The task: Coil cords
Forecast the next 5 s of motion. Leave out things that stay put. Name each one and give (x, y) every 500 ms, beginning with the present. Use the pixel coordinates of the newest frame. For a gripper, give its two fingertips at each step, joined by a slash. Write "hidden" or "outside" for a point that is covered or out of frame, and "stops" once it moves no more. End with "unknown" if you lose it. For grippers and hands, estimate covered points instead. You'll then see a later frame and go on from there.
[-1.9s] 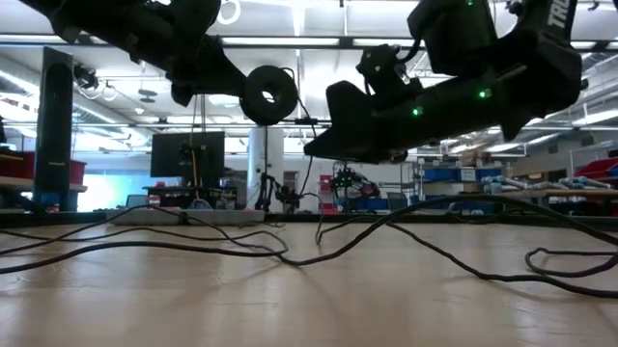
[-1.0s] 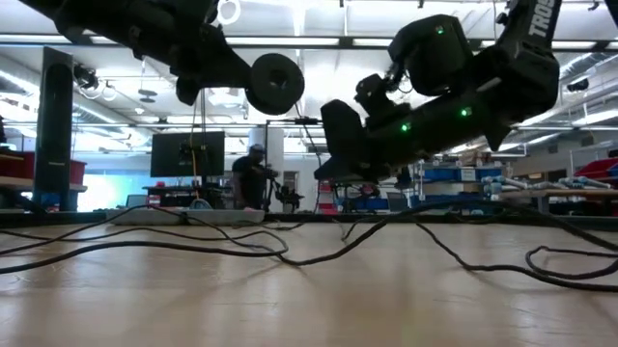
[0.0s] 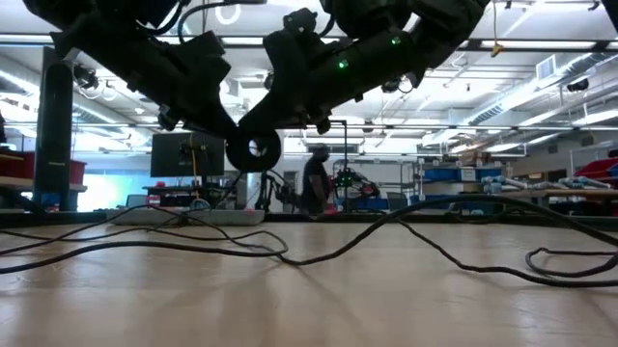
black spool: (253, 147) (250, 153) (248, 154) (249, 140) (248, 121) (246, 117) (245, 115) (245, 115) (247, 107) (250, 102) (253, 96)
thin black cord: (386, 218) (392, 219) (405, 216) (413, 214) (421, 218) (447, 197) (470, 141) (454, 120) (435, 188) (422, 207) (410, 226)
robot's left gripper: (243, 139)/(243, 139) (238, 147)/(238, 147) (237, 148)/(237, 148) (243, 126)/(243, 126) (239, 117)/(239, 117) (236, 108)/(236, 108) (236, 109)/(236, 109) (235, 109)/(235, 109) (237, 102)/(237, 102) (239, 100)/(239, 100) (243, 93)/(243, 93)
robot's right gripper: (243, 125)/(243, 125) (240, 117)/(240, 117) (275, 131)/(276, 131) (306, 169)/(310, 172) (336, 198)/(337, 199) (467, 223)/(467, 223) outside outside outside (556, 97)/(559, 106) (445, 95)/(453, 102)

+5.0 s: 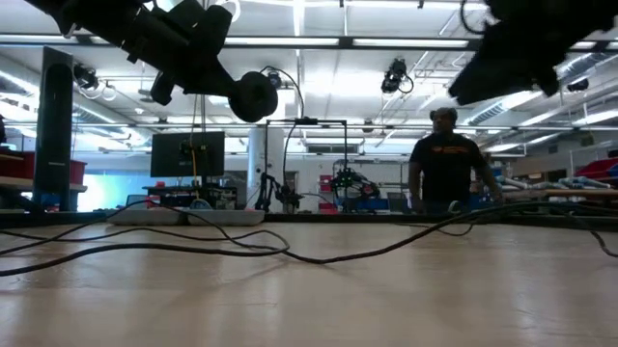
black spool: (253, 96) (254, 96) (254, 96) (259, 88) (264, 81) (267, 79) (263, 103) (258, 126) (257, 128) (258, 124) (258, 119)
thin black cord: (410, 226) (406, 229) (406, 229) (407, 227) (409, 225) (407, 224) (391, 227) (375, 231) stops
robot's left gripper: (243, 93)/(243, 93) (244, 93)/(244, 93) (244, 93)/(244, 93) (245, 90)/(245, 90) (250, 85)/(250, 85) (256, 70)/(256, 70) (260, 92)/(260, 92) (250, 120)/(251, 120) (242, 135)/(242, 135) (243, 136)/(243, 136) (250, 108)/(250, 108)
robot's right gripper: (445, 95)/(453, 102) (316, 79)/(317, 88) (298, 115)/(302, 122) (298, 110)/(302, 115) (314, 124)/(314, 124) (309, 143)/(309, 143) (240, 152)/(240, 152) (236, 97)/(236, 97) (247, 100)/(247, 100) (288, 131)/(288, 131) (305, 148)/(309, 153)

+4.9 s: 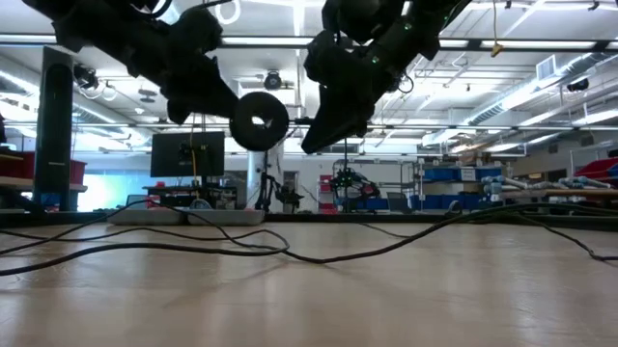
black spool: (259, 121) (253, 111) (255, 103) (259, 95) (262, 91) (263, 91) (263, 90) (263, 87) (270, 68) (263, 68) (257, 79)
robot's left gripper: (250, 114)/(250, 114) (243, 103)/(243, 103) (247, 95)/(247, 95) (251, 87)/(251, 87) (251, 87)/(251, 87) (252, 87)/(252, 87) (252, 86)/(252, 86) (252, 86)/(252, 86) (260, 61)/(260, 61) (256, 59)/(256, 59) (251, 68)/(251, 68)
robot's right gripper: (305, 148)/(307, 152) (376, 203)/(379, 205) (367, 141)/(370, 145) (293, 129)/(297, 129) (288, 150)/(292, 148) (284, 139)/(288, 137) (285, 140)/(288, 136) (278, 134)/(278, 133) (296, 191)/(296, 191) (312, 223)/(312, 223) (297, 203)/(302, 207)

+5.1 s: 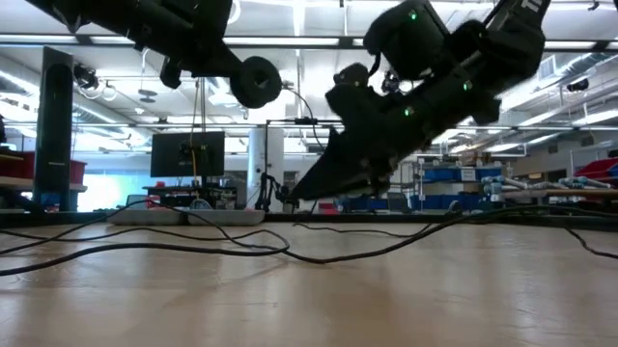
black spool: (256, 82) (255, 87) (253, 92) (253, 95) (252, 95) (252, 94) (252, 94) (246, 123) (250, 114) (250, 115) (248, 127)
thin black cord: (377, 231) (374, 231) (372, 230) (372, 230) (372, 230) (371, 230) (367, 226) (357, 230) (357, 230) (360, 234) (364, 237)
robot's left gripper: (250, 73)/(250, 73) (250, 82)/(250, 82) (241, 90)/(241, 90) (244, 88)/(244, 88) (243, 87)/(243, 87) (242, 86)/(242, 86) (242, 88)/(242, 88) (237, 115)/(237, 115) (240, 105)/(240, 105) (241, 106)/(241, 106) (240, 122)/(240, 122)
robot's right gripper: (298, 189)/(304, 194) (331, 105)/(336, 111) (318, 112)/(324, 118) (309, 112)/(316, 118) (309, 128)/(315, 133) (304, 142)/(304, 142) (254, 177)/(255, 177) (221, 137)/(221, 137) (226, 147)/(226, 147) (212, 115)/(212, 115) (219, 115)/(219, 115)

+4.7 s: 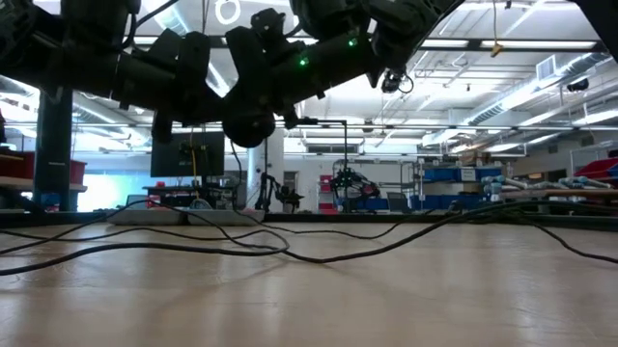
black spool: (248, 120) (248, 132) (248, 136) (252, 126) (253, 122) (251, 122) (252, 117) (253, 113) stops
thin black cord: (362, 237) (365, 238) (370, 238) (380, 238) (406, 228) (444, 187) (444, 181) (444, 176) (444, 154) (444, 135) (442, 167)
robot's left gripper: (240, 113)/(240, 113) (239, 128)/(239, 128) (241, 127)/(241, 127) (245, 116)/(245, 116) (245, 114)/(245, 114) (244, 114)/(244, 114) (243, 114)/(243, 114) (245, 105)/(245, 105) stops
robot's right gripper: (213, 116)/(213, 116) (223, 105)/(223, 105) (269, 107)/(269, 108) (307, 152)/(308, 155) (374, 206)/(375, 210) (510, 209)/(504, 206) (468, 196)/(468, 194) (445, 180)/(447, 185) (416, 136)/(418, 139) (417, 134)/(417, 136) (451, 173)/(451, 175)

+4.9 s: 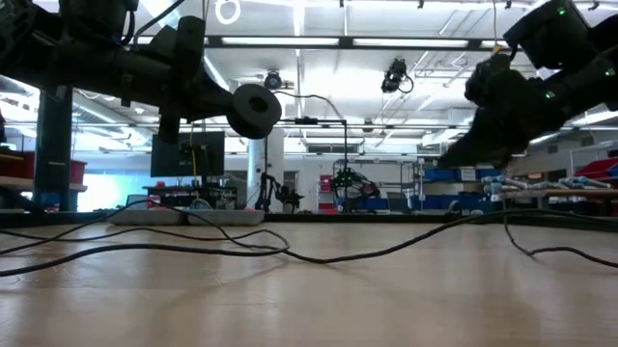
black spool: (254, 112) (254, 112) (253, 112) (253, 109) (254, 103) (255, 97) (245, 129) (240, 146) (238, 153) (242, 152) (247, 147)
thin black cord: (444, 162) (431, 186) (418, 209) (408, 222) (402, 217) (396, 212) (377, 202) (377, 197) (387, 185) (398, 180) (400, 176)
robot's left gripper: (245, 105)/(245, 105) (245, 105)/(245, 105) (245, 105)/(245, 105) (244, 106)/(244, 106) (245, 104)/(245, 104) (245, 93)/(245, 93) (233, 122)/(233, 122) (235, 137)/(235, 137) (233, 146)/(233, 146) (240, 150)/(240, 150) (251, 137)/(251, 137)
robot's right gripper: (441, 165)/(441, 167) (413, 96)/(413, 103) (347, 152)/(350, 155) (306, 168)/(309, 170) (332, 199)/(332, 199) (284, 212)/(284, 212) (215, 170)/(215, 170) (208, 158)/(208, 158) (207, 106)/(207, 106) (229, 80)/(229, 80) (219, 55)/(219, 55)

